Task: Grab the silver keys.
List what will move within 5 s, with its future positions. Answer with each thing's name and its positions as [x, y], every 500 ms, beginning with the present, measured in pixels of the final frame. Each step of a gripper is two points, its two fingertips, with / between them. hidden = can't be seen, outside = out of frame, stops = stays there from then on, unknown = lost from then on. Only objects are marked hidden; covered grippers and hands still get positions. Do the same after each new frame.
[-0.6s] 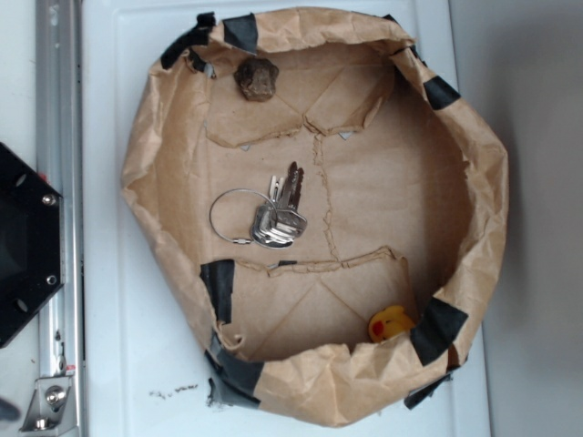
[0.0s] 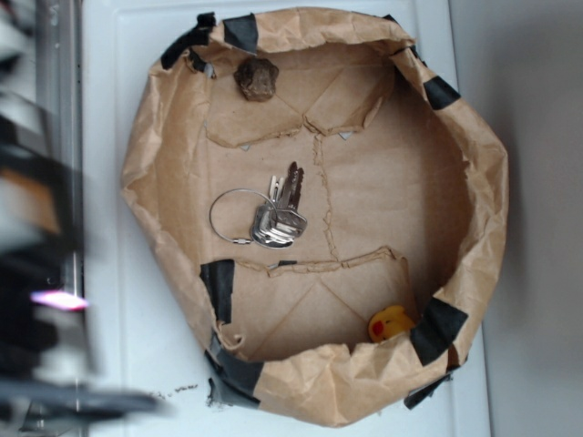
robot's right gripper: [35, 198]/[41, 338] [315, 218]/[305, 327] [355, 180]/[321, 268] [295, 158]/[255, 239] [295, 154]/[259, 226] [289, 159]/[253, 229] [280, 157]/[249, 226] [270, 163]/[237, 228] [260, 170]/[227, 232] [257, 175]/[224, 236] [241, 184]/[204, 244]

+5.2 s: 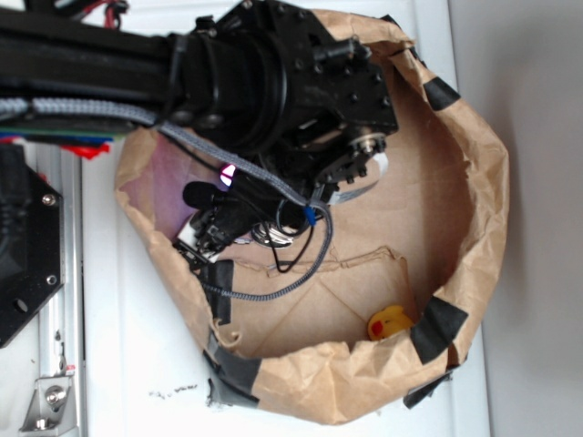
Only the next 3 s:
silver keys on a wire ring: [265, 213] [262, 218] [256, 220] [250, 218] hidden hidden hidden
robot's right gripper: [234, 189]/[196, 247] [226, 207]/[207, 237] [208, 215]/[197, 231] [203, 208]/[193, 225] [262, 216]/[257, 236] [327, 233]/[322, 259] [328, 222]/[325, 248]

